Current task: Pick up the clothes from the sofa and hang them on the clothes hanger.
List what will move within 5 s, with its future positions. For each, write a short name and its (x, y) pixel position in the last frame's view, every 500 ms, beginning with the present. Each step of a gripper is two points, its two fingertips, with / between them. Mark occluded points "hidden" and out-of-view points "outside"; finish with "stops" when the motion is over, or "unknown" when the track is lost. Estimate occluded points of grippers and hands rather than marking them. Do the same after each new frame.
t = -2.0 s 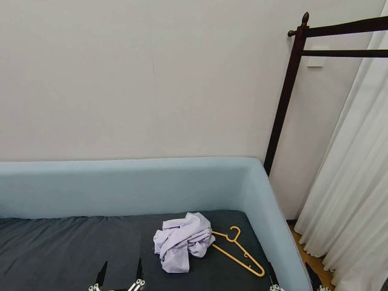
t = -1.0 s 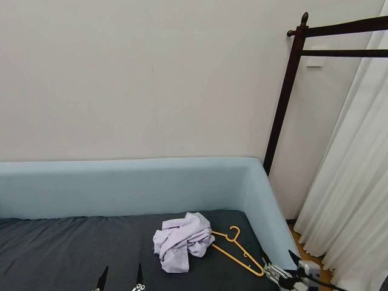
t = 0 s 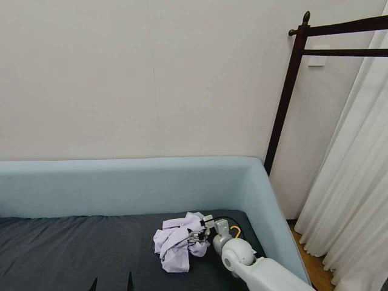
lavender shirt: (183, 241) (183, 241) (183, 241) (184, 241) (183, 231) (172, 197) (146, 189) (174, 237) (189, 251) (192, 249) (192, 249)
robot's left gripper: (97, 281)/(128, 275) (95, 281)/(127, 274) (93, 281)/(124, 273) (92, 283)/(124, 274) (93, 282)/(124, 273) (93, 281)/(124, 271) (89, 282)/(120, 271) (90, 284)/(121, 273) outside/(117, 280) outside/(120, 281) (92, 290)/(124, 284)
robot's right gripper: (206, 223)/(189, 228) (191, 227)/(175, 235) (189, 232)/(179, 237) (186, 235)/(185, 235) (186, 215)/(186, 215) (175, 162)/(175, 162) (154, 135)/(154, 135) (177, 183)/(177, 183) (199, 209)/(199, 209) (191, 207)/(188, 208) (211, 214)/(200, 222)

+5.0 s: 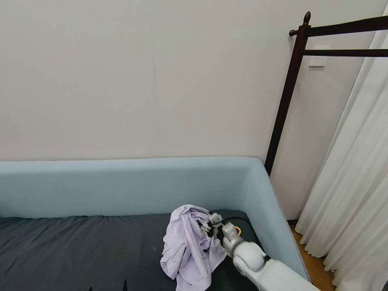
lavender shirt: (192, 249) (192, 249) (192, 249) (192, 248) (192, 244) (192, 244) (194, 250) (187, 254) (182, 256) stops
robot's left gripper: (92, 290)/(124, 284) (93, 287)/(124, 283) (90, 288)/(122, 283) (89, 290)/(120, 285) (89, 290)/(121, 285) (88, 286)/(119, 280) (84, 286)/(116, 279) (80, 289)/(112, 281) (79, 290)/(110, 281) (82, 290)/(113, 282) outside/(116, 284)
robot's right gripper: (211, 214)/(200, 222) (237, 267)/(222, 285) (220, 272)/outside (210, 266)/(204, 275) (200, 265)/(200, 265) (203, 219)/(203, 219) (203, 215)/(203, 215) (152, 239)/(152, 239) (150, 236)/(147, 242) (178, 232)/(165, 246) (193, 256)/(175, 269)

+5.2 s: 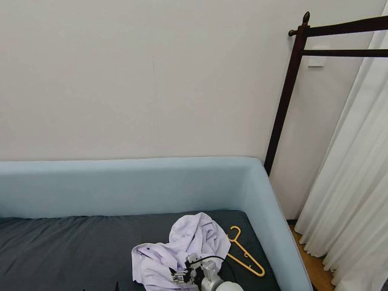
lavender shirt: (181, 256) (181, 256) (181, 256) (181, 256) (180, 255) (179, 255) (179, 255) (180, 255) (180, 255) (176, 238) (169, 210)
robot's left gripper: outside/(116, 285) outside/(116, 284) outside/(115, 285) outside/(113, 286) (96, 286)/(121, 279) (107, 280)/(128, 280) (128, 279)/(146, 282) (135, 277)/(148, 278) (139, 279)/(141, 279) (134, 274)/(134, 274) (123, 194)/(123, 194)
robot's right gripper: (190, 258)/(173, 270) (181, 259)/(166, 267) (174, 264)/(170, 267) (175, 259)/(175, 259) (179, 234)/(179, 234) (180, 228)/(180, 228) (179, 228)/(179, 228) (180, 229)/(180, 229) (181, 228)/(181, 228) (183, 227)/(183, 227) (199, 181)/(199, 181)

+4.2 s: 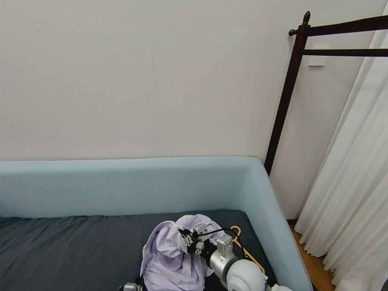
lavender shirt: (181, 255) (174, 226) (166, 198) (162, 174) (169, 167) (169, 182) (173, 222) (177, 255) (175, 258) stops
robot's left gripper: (141, 277)/(141, 277) (126, 249)/(126, 249) (118, 164)/(118, 164) (122, 116)/(122, 116) (107, 120)/(107, 120) (94, 109)/(95, 109) (109, 157)/(110, 157) (130, 210)/(130, 210) (141, 215)/(142, 215) (138, 214)/(138, 214) (143, 214)/(143, 214)
robot's right gripper: (181, 229)/(181, 229) (189, 211)/(189, 211) (204, 159)/(204, 159) (212, 105)/(212, 105) (205, 108)/(205, 108) (226, 100)/(225, 100) (212, 151)/(212, 151) (205, 218)/(205, 218) (205, 224)/(205, 224) (232, 223)/(223, 227) (249, 237)/(235, 245)

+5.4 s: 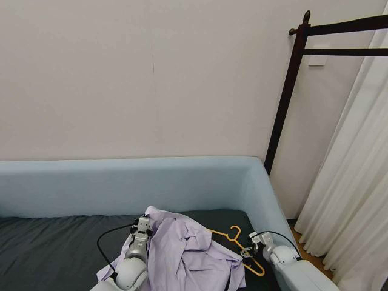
orange clothes hanger: (230, 248) (231, 248) (232, 248) (230, 247) (225, 244) (221, 242) (200, 249) (197, 241) (190, 233) (183, 222) (179, 212)
robot's left gripper: (145, 216)/(145, 216) (145, 214)/(145, 214) (144, 215)/(144, 215) (143, 216)/(143, 216) (140, 215)/(140, 215) (138, 214)/(138, 214) (141, 211)/(141, 211) (142, 214)/(142, 214) (157, 221)/(157, 221) (164, 219)/(164, 219) (162, 217)/(162, 217)
robot's right gripper: (254, 241)/(240, 248) (247, 246)/(238, 250) (246, 249)/(244, 250) (247, 236)/(246, 236) (246, 209)/(245, 210) (255, 229)/(254, 230) (223, 254)/(223, 255) (218, 241)/(217, 242) (210, 233)/(209, 234) (202, 215)/(201, 216) (192, 213)/(191, 214)

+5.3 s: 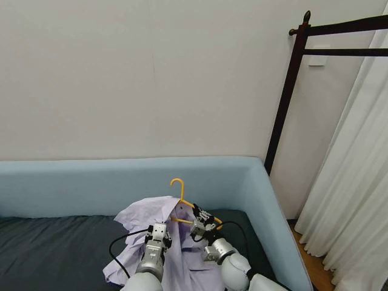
orange clothes hanger: (178, 209) (182, 204) (189, 203) (189, 202) (188, 201) (187, 201) (186, 202) (185, 202) (182, 200) (179, 195) (180, 194)
robot's left gripper: (163, 224)/(163, 224) (159, 227)/(167, 230) (149, 196)/(166, 208) (158, 180)/(165, 196) (164, 192)/(166, 208) (166, 195)/(168, 208) (170, 201)/(170, 205) (169, 205)/(169, 206) (166, 203)/(166, 203) stops
robot's right gripper: (195, 206)/(195, 206) (201, 203)/(200, 203) (209, 201)/(209, 202) (207, 199)/(207, 200) (207, 197)/(207, 198) (204, 197)/(203, 198) (203, 198)/(203, 199) (202, 197)/(202, 198) (204, 197)/(200, 203) (228, 232)/(211, 240) (219, 242)/(201, 239)

